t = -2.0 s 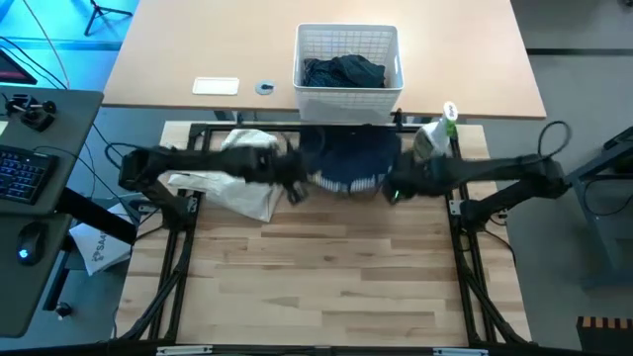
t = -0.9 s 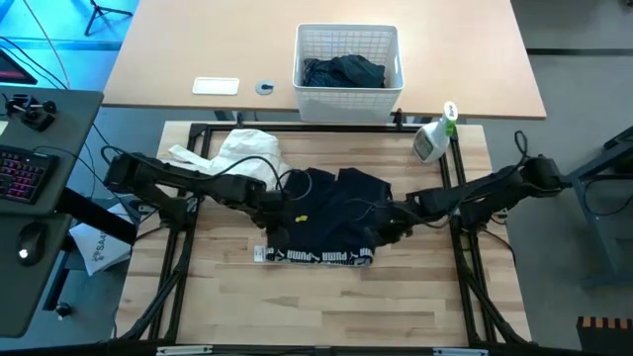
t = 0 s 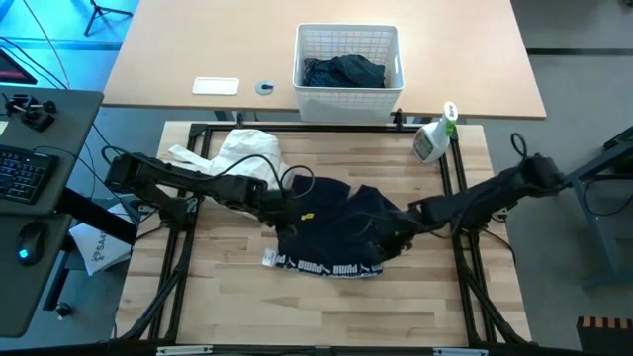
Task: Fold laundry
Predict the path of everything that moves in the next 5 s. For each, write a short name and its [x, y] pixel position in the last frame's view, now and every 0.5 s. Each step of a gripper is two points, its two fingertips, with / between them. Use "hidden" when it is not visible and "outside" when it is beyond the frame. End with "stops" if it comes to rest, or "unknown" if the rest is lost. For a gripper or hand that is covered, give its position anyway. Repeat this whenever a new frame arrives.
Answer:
navy boxer shorts: [333, 228] [336, 227] [338, 226] [343, 227] [358, 233] [370, 239] stops
robot's left gripper: [291, 225]/[294, 229] [299, 218]/[301, 221] [295, 239]/[296, 242] [304, 188]/[304, 189] [303, 228]/[303, 229] [314, 201]/[314, 202] [313, 250]/[313, 251] [330, 280]/[331, 281] [327, 286]/[334, 284] [344, 283]/[350, 280] [342, 283]/[342, 283]
robot's right gripper: [371, 265]/[372, 265] [383, 270]/[391, 266] [387, 231]/[390, 231] [404, 242]/[406, 241] [392, 239]/[393, 239] [404, 270]/[404, 270] [384, 234]/[384, 234] [391, 245]/[391, 245] [393, 249]/[393, 249] [396, 254]/[396, 254] [398, 256]/[398, 256]

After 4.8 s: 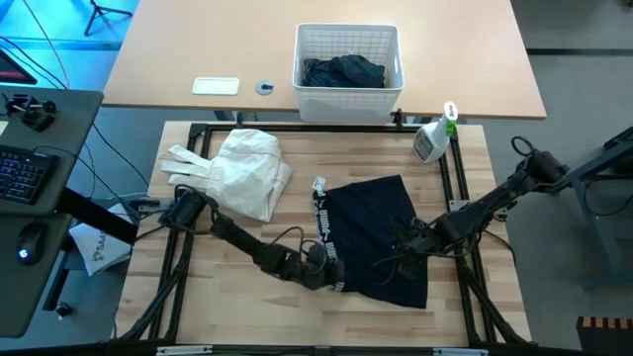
navy boxer shorts: [373, 241] [369, 243] [366, 245] [363, 251] [361, 257] [358, 260] [355, 262] [355, 262] [355, 262] [355, 260] [350, 253]
robot's left gripper: [345, 279]/[347, 279] [338, 284]/[338, 284] [325, 289]/[325, 289] [310, 287]/[310, 287] [312, 290]/[312, 290] [302, 303]/[306, 305] [283, 268]/[293, 271] [301, 205]/[313, 210] [308, 199]/[316, 204] [315, 199]/[315, 201] [312, 193]/[312, 193]
robot's right gripper: [397, 254]/[397, 254] [397, 264]/[397, 264] [404, 278]/[404, 275] [410, 277]/[410, 275] [412, 277]/[412, 275] [410, 273]/[410, 270] [406, 259]/[406, 253] [401, 253]/[402, 246] [399, 240]/[401, 235] [394, 211]/[398, 210] [398, 201]/[404, 198]

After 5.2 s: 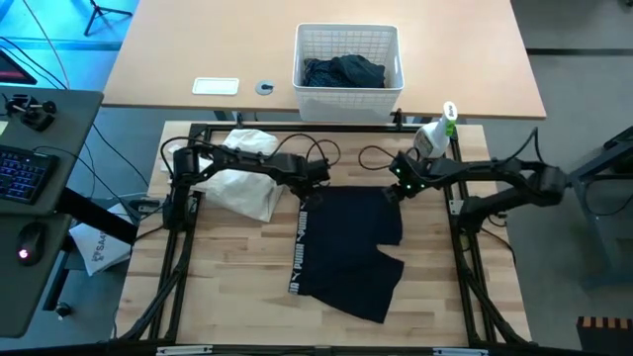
navy boxer shorts: [348, 250] [344, 237] [344, 235] [343, 225] [343, 225] [343, 225] [347, 230] [350, 234] [356, 230] [356, 231] [360, 235]
robot's left gripper: [304, 191]/[304, 191] [301, 176]/[302, 178] [305, 180]/[308, 184] [299, 175]/[301, 178] [302, 203]/[303, 205] [298, 262]/[300, 265] [297, 261]/[299, 263] [293, 259]/[295, 262] [303, 270]/[303, 273] [319, 277]/[316, 288] [307, 289]/[306, 291]
robot's right gripper: [391, 195]/[396, 192] [385, 178]/[388, 176] [383, 198]/[387, 197] [384, 180]/[388, 178] [380, 245]/[380, 242] [376, 275]/[375, 271] [373, 291]/[372, 287] [393, 299]/[393, 299] [382, 294]/[382, 287] [388, 305]/[386, 291] [398, 304]/[397, 300]

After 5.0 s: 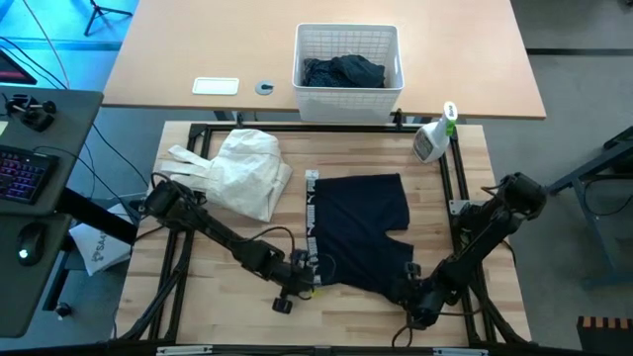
navy boxer shorts: [360, 235] [362, 235] [363, 235] [361, 237] [357, 240] [352, 232] [350, 222] [351, 216] [350, 213] stops
robot's left gripper: [307, 289]/[306, 291] [315, 290]/[314, 293] [328, 291]/[325, 305] [318, 286]/[318, 286] [309, 281]/[309, 281] [290, 228]/[290, 228] [300, 205]/[300, 205] [306, 194]/[306, 194] [308, 188]/[308, 188] [302, 187]/[303, 190] [314, 187]/[315, 192]
robot's right gripper: [398, 304]/[397, 300] [403, 289]/[403, 288] [402, 286]/[402, 286] [407, 291]/[407, 291] [409, 288]/[409, 287] [385, 229]/[385, 229] [395, 218]/[395, 218] [391, 191]/[391, 191] [387, 191]/[387, 191] [389, 184]/[389, 184] [386, 175]/[392, 168]

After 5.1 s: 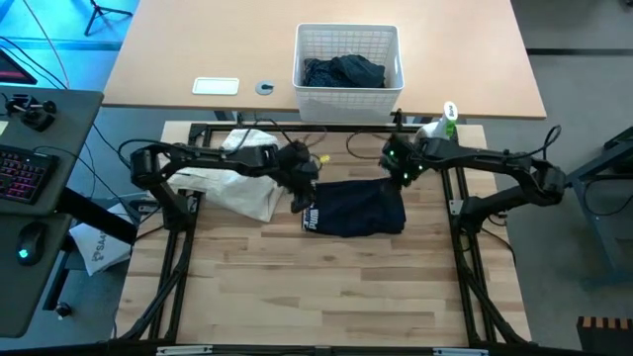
navy boxer shorts: [353, 209] [359, 212] [374, 222] [374, 222] [375, 221] [379, 216] [382, 214] [383, 215] [368, 184] [346, 147] [339, 176]
robot's left gripper: [318, 195]/[318, 200] [306, 200]/[306, 204] [307, 191]/[308, 194] [295, 211]/[296, 214] [295, 215]/[297, 218] [325, 191]/[327, 197] [339, 186]/[344, 199] [337, 194]/[339, 205] [332, 188]/[332, 188] [322, 129]/[322, 129] [308, 219]/[308, 219]
robot's right gripper: [382, 191]/[387, 184] [394, 237]/[396, 234] [375, 220]/[376, 216] [343, 190]/[347, 177] [336, 191]/[337, 187] [351, 173]/[351, 173] [352, 174]/[352, 174] [353, 179]/[353, 179] [360, 166]/[360, 166] [367, 110]/[367, 110] [350, 216]/[350, 216]

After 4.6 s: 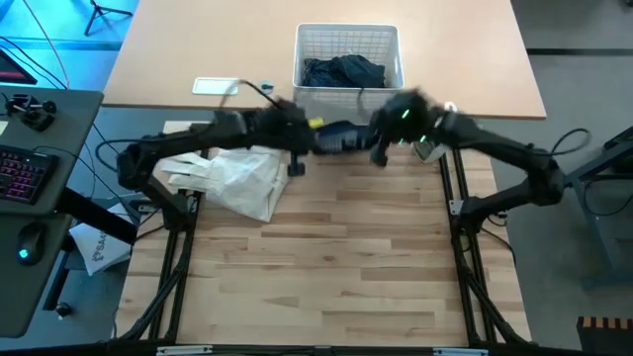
navy boxer shorts: [341, 139] [339, 185] [337, 222] [340, 222] [340, 222] [337, 223] [335, 223] [334, 223] [335, 223] [337, 222] [342, 224]
robot's left gripper: [319, 145]/[319, 145] [310, 217]/[310, 217] [313, 204]/[313, 204] [302, 189]/[302, 195] [323, 236]/[323, 239] [305, 236]/[305, 237] [306, 238]/[306, 238] [307, 205]/[309, 208] [306, 202]/[315, 209] [325, 202]/[327, 204] [333, 202]/[333, 202]
robot's right gripper: [361, 131]/[361, 131] [349, 214]/[349, 214] [353, 197]/[353, 197] [354, 191]/[358, 184] [360, 242]/[361, 235] [371, 240]/[371, 236] [352, 238]/[352, 226] [354, 207]/[365, 201] [361, 211]/[373, 210] [359, 209]/[366, 203] [362, 205]/[367, 195]

